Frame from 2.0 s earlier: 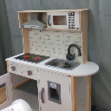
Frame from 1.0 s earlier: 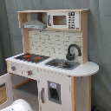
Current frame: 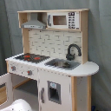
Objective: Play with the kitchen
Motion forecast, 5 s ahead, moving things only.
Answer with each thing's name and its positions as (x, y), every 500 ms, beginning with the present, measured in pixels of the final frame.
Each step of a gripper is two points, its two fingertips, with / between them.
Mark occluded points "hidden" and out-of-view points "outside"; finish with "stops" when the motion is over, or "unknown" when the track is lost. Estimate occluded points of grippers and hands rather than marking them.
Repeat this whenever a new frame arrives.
white oven door with window: (1, 94) (2, 95) (2, 95) (3, 97) (6, 98) (10, 99) (15, 99) (17, 99) (18, 99) (21, 98) (23, 97)
white robot gripper: outside outside outside outside outside (7, 89)/(9, 101) (14, 89)/(16, 101) (18, 88)/(19, 100) (19, 87)/(20, 100) (23, 85)/(23, 98) (23, 85)/(23, 98)

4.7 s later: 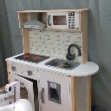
white oven door with window: (22, 97) (23, 97) (24, 96) stops
white robot gripper: (24, 84)/(24, 97) (22, 86)/(22, 98) (20, 87)/(21, 100) (16, 85)/(17, 97) (11, 82)/(14, 95) (8, 79)/(12, 92) (7, 76)/(13, 88) (7, 75)/(13, 86) (5, 73)/(11, 83) (3, 73)/(10, 81) (4, 73)/(10, 80)

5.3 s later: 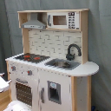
white robot gripper: (4, 74)/(11, 80) (7, 74)/(15, 79) (10, 74)/(17, 77) (12, 73)/(19, 76) (15, 74)/(22, 76) (18, 74)/(26, 77) (22, 74)/(30, 77) (23, 72)/(32, 75) (25, 71)/(33, 73) (26, 71)/(33, 74) (28, 71)/(32, 73)

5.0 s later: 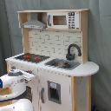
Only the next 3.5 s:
white robot gripper: (28, 71)/(32, 73) (28, 71)/(32, 74) (28, 71)/(32, 74) (28, 71)/(32, 75) (28, 70)/(31, 75) (28, 70)/(31, 75) (28, 70)/(30, 75) (28, 69)/(31, 76)

